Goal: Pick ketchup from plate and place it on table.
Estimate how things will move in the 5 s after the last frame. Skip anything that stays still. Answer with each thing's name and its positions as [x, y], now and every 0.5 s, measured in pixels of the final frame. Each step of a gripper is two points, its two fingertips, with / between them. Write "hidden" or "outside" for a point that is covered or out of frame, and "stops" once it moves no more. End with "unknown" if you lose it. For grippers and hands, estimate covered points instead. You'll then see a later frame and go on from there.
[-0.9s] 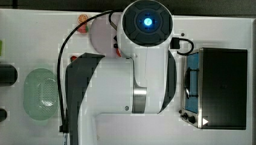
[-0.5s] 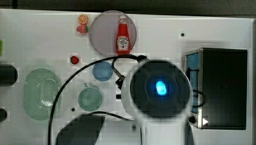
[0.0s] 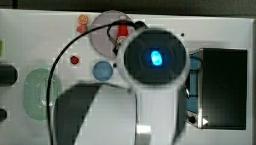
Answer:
gripper: [145, 76]/[124, 56] [137, 67]/[120, 55] [136, 58]/[118, 52] [135, 50]/[118, 47] [133, 44]/[117, 42] [133, 41]/[117, 40] [130, 39]/[118, 38] [130, 39]/[118, 38] [133, 35]/[118, 33] [146, 48]/[130, 44] [152, 74]/[138, 70]

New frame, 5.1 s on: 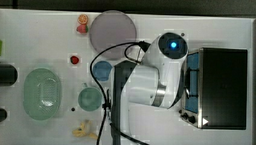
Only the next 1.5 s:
gripper: [152, 78]/[138, 73] [149, 83]/[137, 79] [145, 88]/[133, 85] [149, 83]/[132, 78]

